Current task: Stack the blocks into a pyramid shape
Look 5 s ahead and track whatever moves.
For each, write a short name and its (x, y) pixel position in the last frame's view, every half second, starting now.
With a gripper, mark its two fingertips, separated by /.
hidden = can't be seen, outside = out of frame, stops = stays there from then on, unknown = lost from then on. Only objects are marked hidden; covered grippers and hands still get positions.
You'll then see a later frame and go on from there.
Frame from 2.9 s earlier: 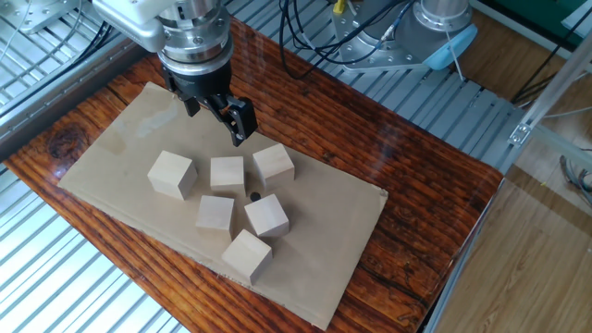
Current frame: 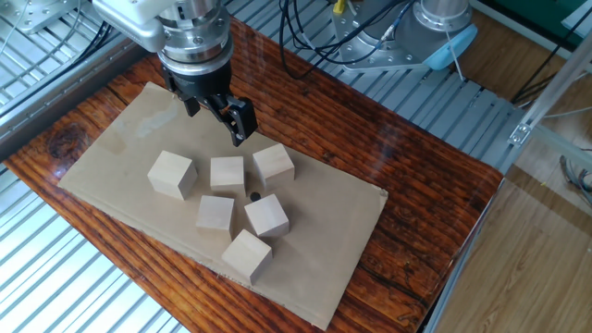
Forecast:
gripper: (237, 138)/(197, 111) (237, 138)/(197, 111) (237, 138)/(197, 111) (211, 137)/(211, 137) (203, 145)/(203, 145) (233, 143)/(227, 140) (229, 151)/(219, 149) (230, 156)/(230, 156) (248, 154)/(248, 154) (243, 152)/(243, 152) (240, 157)/(239, 157)

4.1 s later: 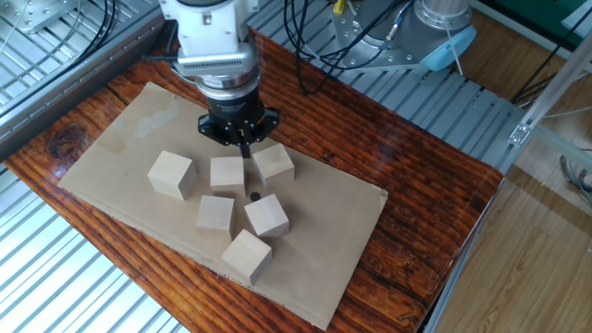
gripper: (249, 153)/(248, 154) (242, 152)/(242, 153) (240, 157)/(239, 157) (249, 163)/(248, 163) (247, 166)/(246, 166) (244, 166)/(243, 166) (245, 167)/(244, 167) (245, 166)/(244, 166) (249, 161)/(248, 161) (251, 164)/(251, 164) (251, 170)/(250, 170)

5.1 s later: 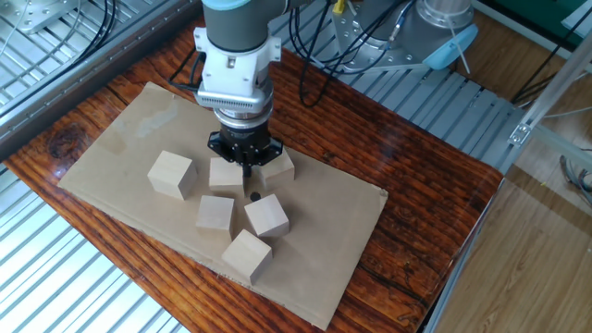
light wooden cube: (173, 175) (173, 175) (173, 175) (173, 175) (168, 175) (162, 175) stops
light wooden cube: (227, 177) (223, 178) (222, 177) (220, 177) (209, 179) (198, 182) (189, 184) stops
gripper: (250, 172)/(249, 172) (246, 175)/(245, 175) (248, 172)/(247, 172) (240, 165)/(240, 165) (232, 171)/(232, 170) (215, 178)/(214, 178) (229, 179)/(228, 179) (250, 186)/(249, 186) (248, 202)/(247, 202) (221, 226)/(220, 226) (201, 243)/(200, 243)

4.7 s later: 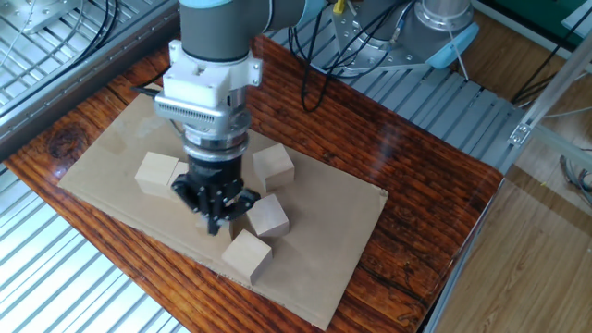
light wooden cube: (216, 218) (216, 218) (216, 217) (218, 213) (218, 208) (217, 201) (218, 196) (221, 194) stops
gripper: (215, 229)/(215, 229) (200, 244)/(200, 244) (212, 241)/(211, 241) (217, 234)/(217, 234) (218, 229)/(218, 229) (215, 222)/(215, 222) (216, 217)/(216, 216) (222, 214)/(217, 213) (225, 211)/(224, 210) (242, 204)/(241, 204) (246, 203)/(245, 203)

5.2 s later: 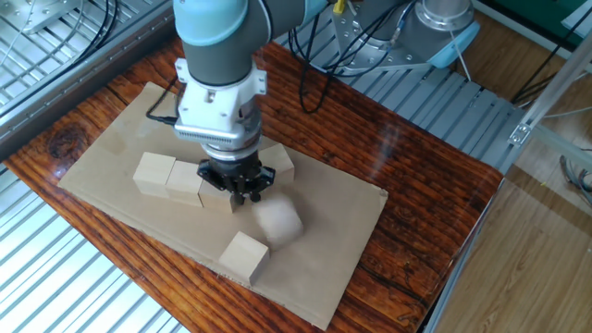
gripper: (243, 200)/(242, 200) (247, 198)/(239, 197) (273, 192)/(237, 189) (290, 165)/(251, 172) (301, 157)/(263, 169) (303, 162)/(266, 173) (299, 166)/(263, 176) (297, 167)/(260, 177) (294, 167)/(258, 177) (282, 172)/(264, 176) (283, 169)/(277, 170)

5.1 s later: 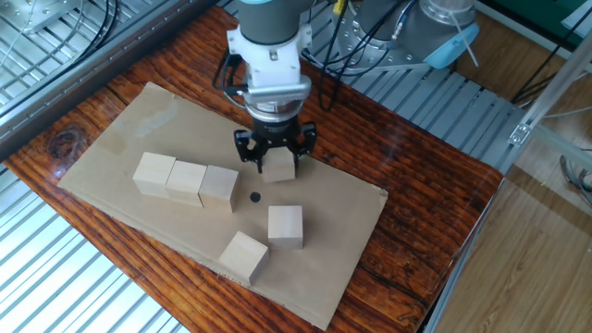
light wooden cube: (278, 161) (258, 161) (238, 161) (219, 162) (204, 168) (193, 170) (192, 170) (195, 170) (197, 172) (195, 173) (192, 173)
gripper: (283, 168)/(277, 169) (269, 155)/(266, 155) (249, 155)/(248, 155) (224, 166)/(223, 166) (209, 174)/(209, 174) (196, 177)/(196, 177) (196, 175)/(196, 175) (203, 176)/(194, 175) (219, 180)/(185, 174) (214, 181)/(179, 176) (220, 180)/(170, 173)

